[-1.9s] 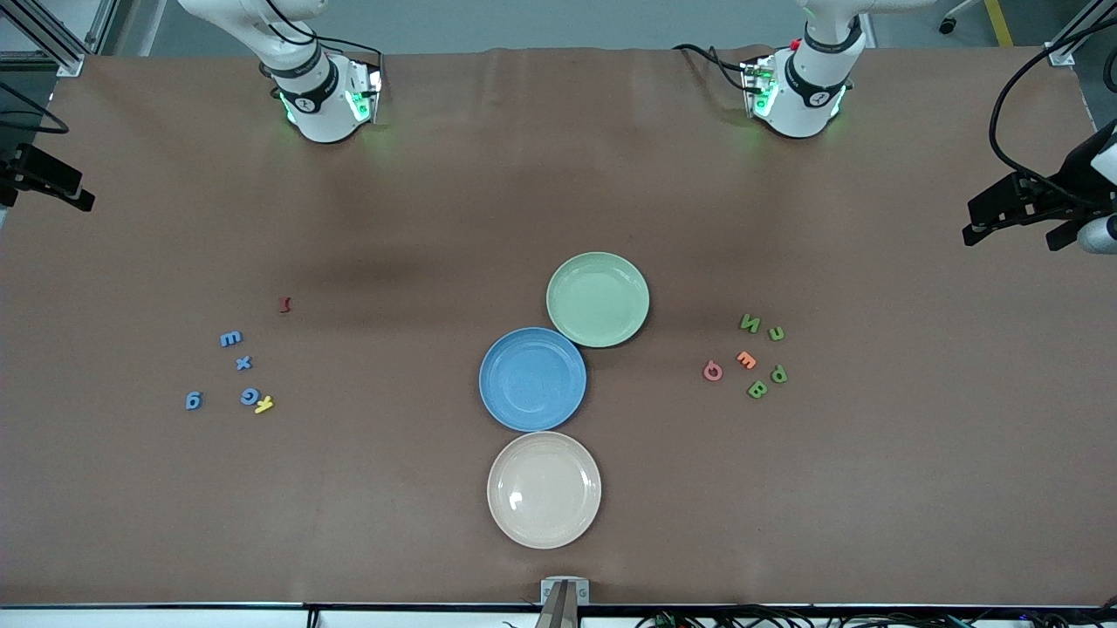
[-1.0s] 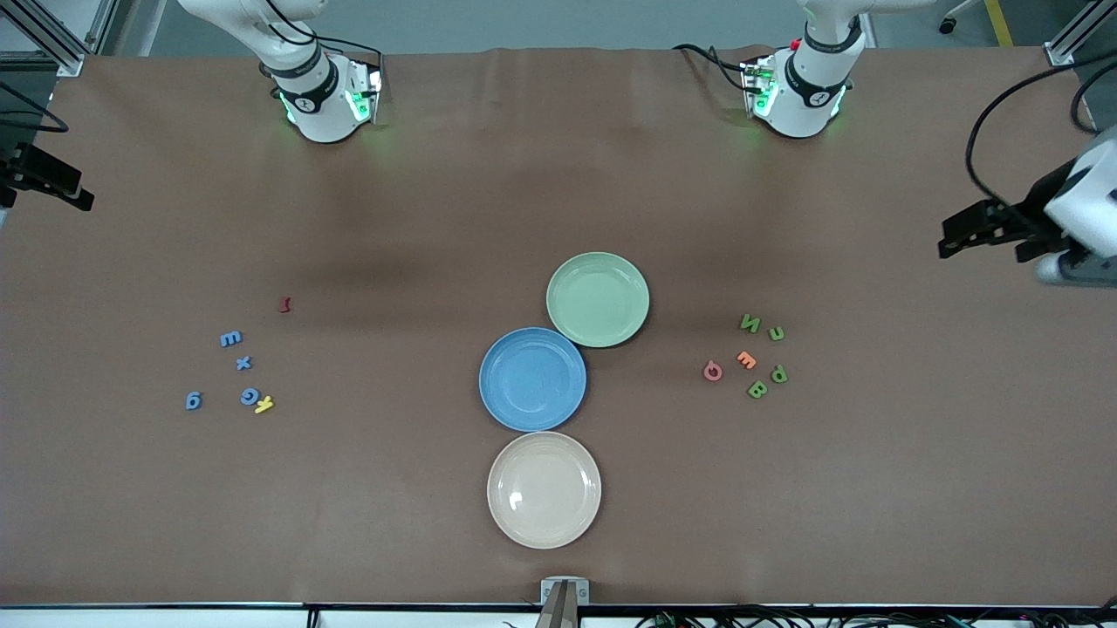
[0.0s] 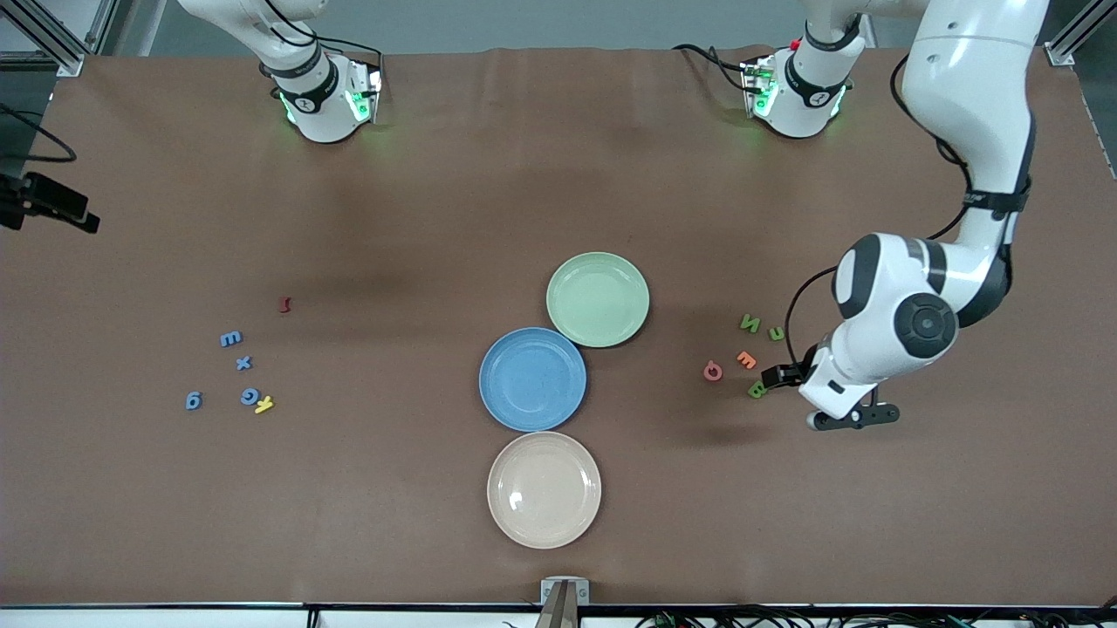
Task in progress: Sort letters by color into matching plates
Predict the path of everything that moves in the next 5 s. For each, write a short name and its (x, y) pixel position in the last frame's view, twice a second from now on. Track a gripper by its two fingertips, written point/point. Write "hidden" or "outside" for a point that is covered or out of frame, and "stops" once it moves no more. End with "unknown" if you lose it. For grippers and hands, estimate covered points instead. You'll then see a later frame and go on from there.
robot's left gripper: (771, 385)/(820, 378) (757, 390)/(797, 383) (745, 390)/(778, 385) (744, 391)/(772, 386) (743, 393)/(768, 388) (747, 394)/(764, 390) (745, 397)/(763, 394) (702, 356)/(722, 352) (622, 312)/(640, 307) (591, 296)/(608, 291) (581, 291)/(605, 284)
robot's right gripper: (26, 225)/(96, 228) (34, 281)/(97, 288) (84, 329)/(140, 335) (159, 362)/(191, 364) (203, 371)/(230, 374) (224, 386)/(250, 388) (232, 387)/(258, 390) (234, 389)/(260, 392) stops

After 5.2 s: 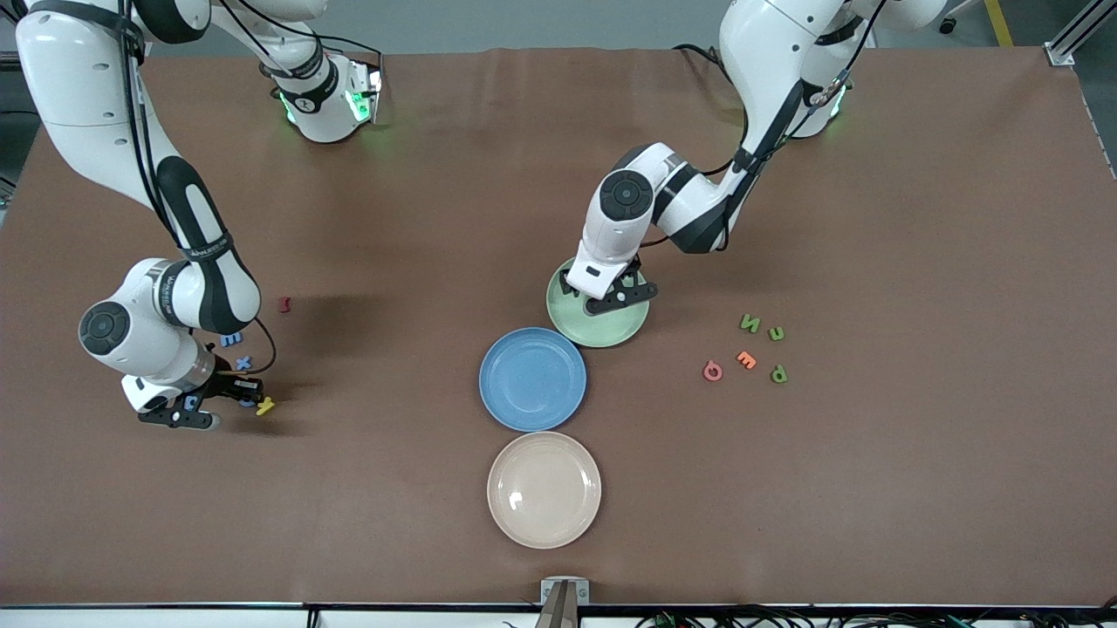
round blue letter: (248, 399) hidden hidden hidden hidden hidden hidden hidden hidden hidden (506, 370)
robot's left gripper: (576, 293)/(611, 283) (609, 307)/(648, 297) (681, 306)/(721, 304) (722, 315)/(763, 319) (727, 323)/(766, 330) (727, 324)/(761, 329) (737, 327)/(754, 330) (737, 328)/(752, 330) (702, 319)/(718, 321) (660, 309)/(676, 309) (620, 301)/(636, 300)
robot's right gripper: (241, 396)/(257, 398) (247, 392)/(263, 395) (369, 376)/(384, 384) (451, 357)/(465, 366) (494, 358)/(507, 368) (499, 357)/(513, 367) (504, 359)/(518, 368) (497, 358)/(518, 373) (484, 358)/(521, 384) (436, 372)/(477, 395) (350, 370)/(395, 387)

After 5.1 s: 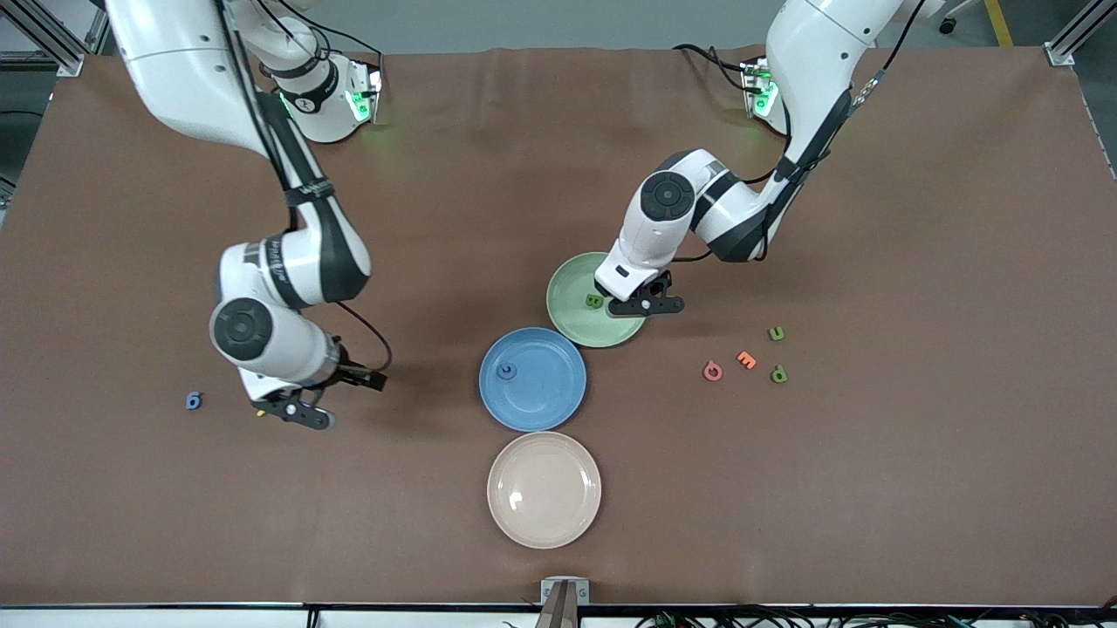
blue letter x: hidden hidden hidden (243, 363) (243, 363) (243, 363) (243, 363) (264, 364) (295, 365) hidden hidden
robot's left gripper: (616, 300)/(632, 299) (608, 299)/(635, 298) (615, 302)/(643, 300) (661, 315)/(689, 312) (724, 327)/(752, 322) (760, 334)/(788, 326) (774, 333)/(802, 325) (774, 339)/(801, 332) (767, 339)/(794, 332) (766, 341)/(784, 336) (767, 341)/(779, 338)
robot's right gripper: (330, 367)/(376, 381) (242, 363)/(288, 368) (204, 357)/(249, 360) (216, 358)/(254, 360) (225, 359)/(256, 361) (235, 362)/(249, 362) (235, 362)/(248, 362) (240, 361)/(253, 362) (302, 361)/(314, 363) (393, 365)/(405, 371) (485, 365)/(496, 373)

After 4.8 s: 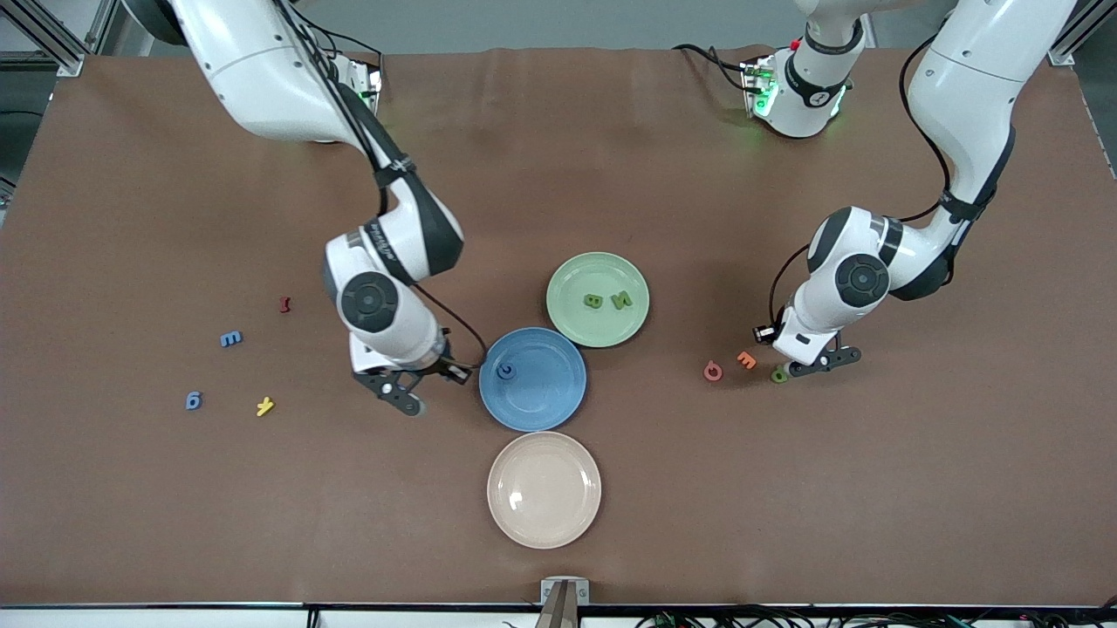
robot's left gripper: (768, 340)/(780, 337) (748, 337)/(760, 335) (678, 310)/(690, 306) (625, 282)/(638, 279) (618, 281)/(631, 278) (610, 278)/(625, 275) (608, 289)/(643, 280) (676, 332)/(713, 325) (728, 350)/(765, 345) (762, 359)/(800, 358) (768, 378)/(805, 377)
robot's right gripper: (442, 365)/(453, 372) (525, 366)/(535, 374) (545, 372)/(555, 380) (534, 364)/(565, 390) (515, 374)/(548, 404) (496, 376)/(530, 407) (440, 382)/(478, 409) (315, 366)/(361, 384) (220, 374)/(269, 382) (171, 393)/(220, 394) (162, 397)/(208, 394)

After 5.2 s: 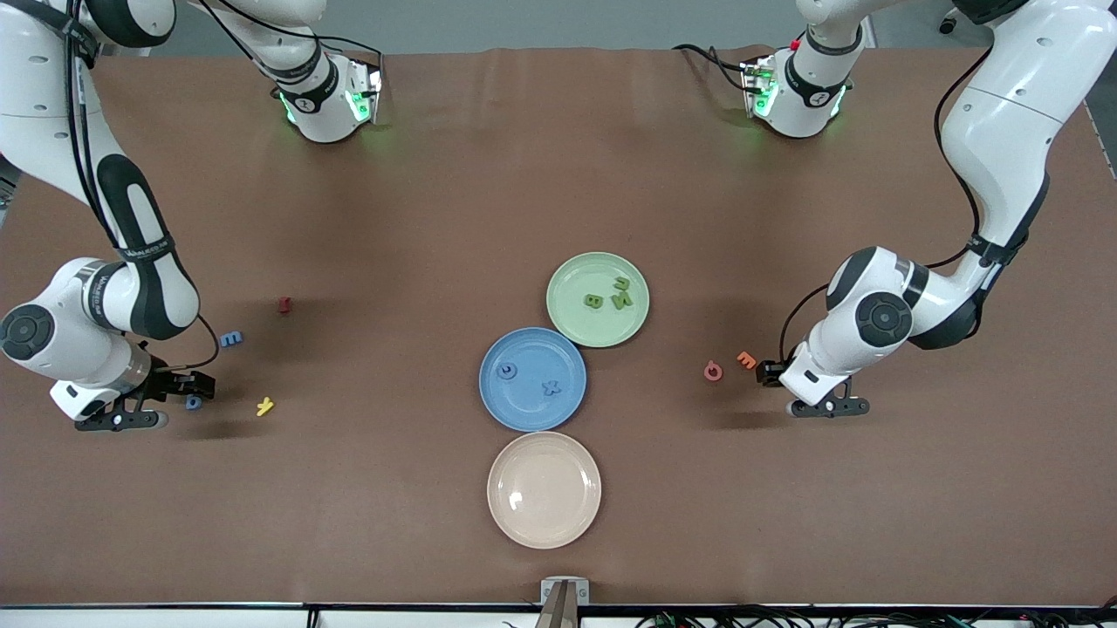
robot's left gripper: (767, 382)/(803, 380) (766, 381)/(798, 380) (771, 382)/(796, 380) (771, 381)/(793, 380) (773, 381)/(787, 380) (757, 372)/(770, 370) (685, 339)/(699, 336) (604, 300)/(618, 297) (584, 284)/(598, 281) (578, 284)/(592, 281) (574, 288)/(600, 282)
robot's right gripper: (164, 397)/(209, 394) (173, 397)/(201, 395) (177, 399)/(203, 397) (177, 401)/(204, 399) (185, 403)/(198, 402) (190, 406)/(203, 405) (256, 397)/(269, 398) (377, 378)/(389, 383) (469, 364)/(480, 371) (518, 366)/(528, 375) (528, 356)/(538, 365)

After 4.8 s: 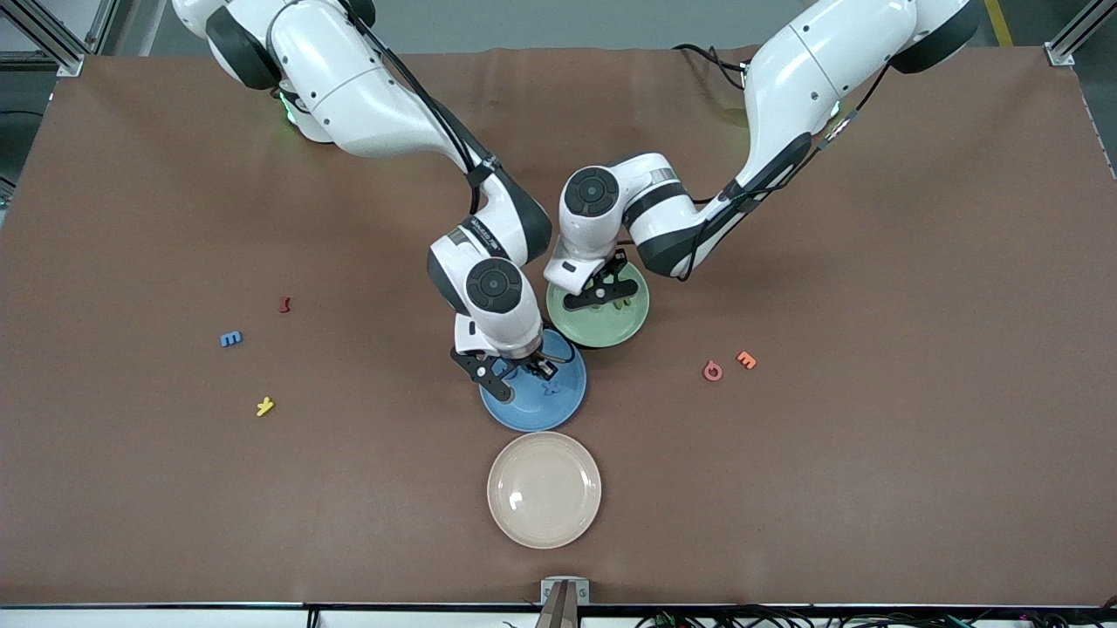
robot's left gripper: (573, 285)/(597, 280) (586, 310)/(613, 301) (611, 345)/(649, 332) (662, 343)/(706, 335) (762, 328)/(807, 325) (892, 324)/(942, 317) (959, 307)/(1017, 300) (989, 297)/(1055, 294) (989, 294)/(1059, 292) (973, 291)/(1043, 290) (971, 283)/(1040, 283)
robot's right gripper: (525, 359)/(535, 368) (533, 352)/(543, 361) (525, 345)/(550, 366) (499, 344)/(535, 372) (427, 351)/(469, 376) (331, 338)/(377, 357) (236, 337)/(285, 345) (196, 344)/(243, 341) (191, 343)/(236, 333) (207, 344)/(251, 332) (209, 343)/(249, 332)

